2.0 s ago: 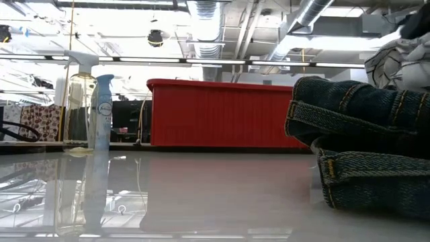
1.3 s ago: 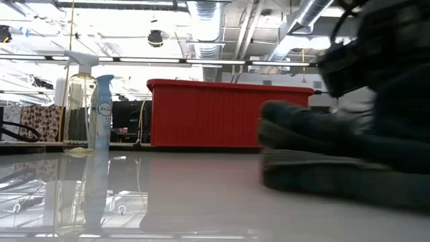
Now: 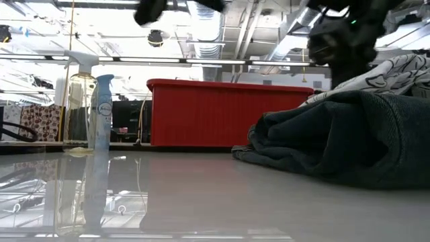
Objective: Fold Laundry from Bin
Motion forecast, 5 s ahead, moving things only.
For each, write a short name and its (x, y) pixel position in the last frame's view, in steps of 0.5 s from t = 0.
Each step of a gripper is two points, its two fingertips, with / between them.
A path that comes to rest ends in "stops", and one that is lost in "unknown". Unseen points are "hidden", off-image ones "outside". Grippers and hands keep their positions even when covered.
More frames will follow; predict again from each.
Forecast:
folded blue jeans: (350, 141) (351, 143) (353, 143) (353, 143) (385, 145) (393, 141) stops
white garment with black pattern: (380, 80) (383, 91) (384, 87) (384, 87) (400, 104) hidden hidden hidden hidden hidden hidden
robot's left gripper: (224, 6)/(224, 6) (229, 63)/(229, 63) (253, 88)/(253, 88) (278, 128)/(278, 128) (392, 155)/(392, 155) outside (358, 73)/(358, 73) outside outside outside outside
robot's right gripper: (329, 103)/(329, 103) (383, 148)/(383, 148) (376, 75)/(377, 76) (359, 36)/(360, 37) (376, 41)/(376, 41) (386, 45)/(386, 45) (380, 39)/(381, 40) outside (284, 2)/(285, 3) (256, 56)/(256, 57) (253, 92)/(253, 92)

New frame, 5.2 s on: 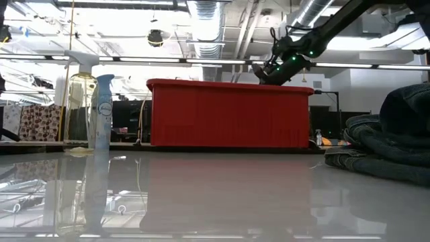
robot's left gripper: outside (206, 1)/(206, 1) (202, 53)/(202, 53) (191, 89)/(191, 89) (200, 99)/(200, 99) (206, 91)/(206, 91) (215, 55)/(215, 55) (215, 41)/(215, 41) (236, 41)/(238, 40) (247, 72)/(251, 72) (251, 106)/(256, 105)
robot's right gripper: (251, 94)/(251, 95) (241, 97)/(242, 97) (237, 98)/(237, 99) (236, 98)/(236, 99) (237, 100)/(237, 101) (235, 97)/(235, 97) (232, 80)/(233, 81) (240, 49)/(240, 49) (251, 25)/(251, 25) (255, 26)/(255, 27) (258, 31)/(259, 32)

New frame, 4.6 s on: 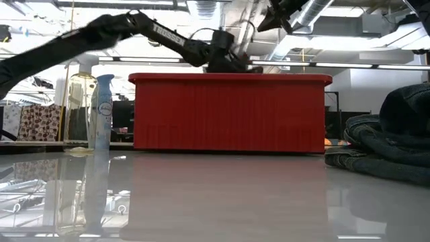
white cloth with tag: hidden hidden hidden hidden hidden hidden (234, 31) (208, 15) (191, 14) (199, 54) (204, 64)
robot's left gripper: (251, 81)/(256, 81) (249, 110)/(255, 109) (244, 129)/(255, 128) (242, 133)/(245, 132) (242, 102)/(242, 102) (235, 55)/(235, 55) outside outside outside outside outside
robot's right gripper: (256, 28)/(256, 28) (258, 31)/(259, 32) (258, 31)/(258, 32) (258, 31)/(258, 32) (258, 31)/(258, 32) (275, 40)/(275, 40) (282, 43)/(283, 43) (269, 20)/(269, 21) outside outside outside

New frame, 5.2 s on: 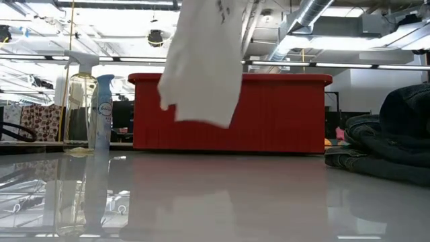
white cloth with tag: (204, 62) (207, 66) (210, 69) (171, 88) (123, 111) (74, 134) (80, 141) (88, 146) (108, 145) (118, 147) (155, 149)
robot's left gripper: outside outside outside (165, 31)/(165, 31) (98, 68)/(98, 68) (20, 115)/(18, 113) outside (15, 145)/(9, 147) (53, 139)/(26, 147) (65, 132)/(42, 145) (102, 106)/(85, 117)
robot's right gripper: outside outside outside outside outside (197, 10)/(196, 13) (170, 87)/(170, 87) (161, 91)/(158, 91) (181, 119)/(171, 119) (179, 134)/(168, 134) (190, 138)/(179, 138)

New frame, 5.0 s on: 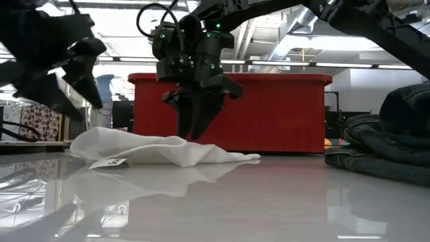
white cloth with tag: (155, 149) (155, 149) (155, 149) (155, 149) (155, 150) (146, 140) (136, 133) (125, 134) (122, 139) (118, 144) (118, 145)
robot's left gripper: (102, 106)/(85, 117) (147, 103)/(134, 114) (150, 112)/(145, 124) (144, 125)/(139, 136) (134, 140)/(132, 143) (146, 105)/(146, 105) (120, 89)/(120, 89) (97, 110)/(97, 110) (86, 131)/(86, 131) (86, 121)/(86, 121) (87, 125)/(87, 125)
robot's right gripper: (190, 138)/(179, 138) (194, 138)/(184, 138) (194, 138)/(184, 138) (196, 138)/(187, 139) (194, 99)/(187, 101) (217, 57)/(212, 63) (228, 63)/(222, 72) (197, 97)/(191, 101) (195, 103)/(190, 105) (180, 97)/(174, 100) (176, 131)/(170, 130)

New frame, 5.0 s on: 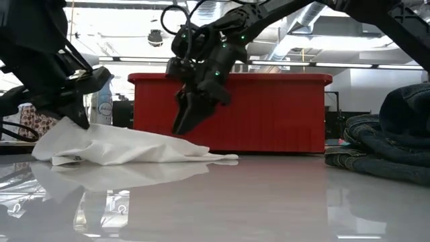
white cloth with tag: (118, 145) (118, 145) (118, 145) (126, 141) (132, 138) (128, 139) stops
robot's left gripper: (87, 125)/(87, 125) (89, 125)/(89, 125) (90, 124)/(90, 124) (105, 113)/(105, 113) (110, 109)/(110, 109) (86, 119)/(96, 119) (74, 107)/(91, 105) (100, 78)/(113, 69) (139, 98)/(148, 91) (133, 134)/(135, 135) (131, 135)/(130, 138)
robot's right gripper: (176, 131)/(170, 130) (170, 135)/(167, 133) (172, 148)/(170, 145) (176, 140)/(176, 140) (152, 105)/(152, 104) (147, 107)/(148, 104) (148, 92)/(152, 87) (171, 99)/(175, 93) (188, 52)/(185, 59) (197, 102)/(188, 105) (206, 144)/(199, 143)

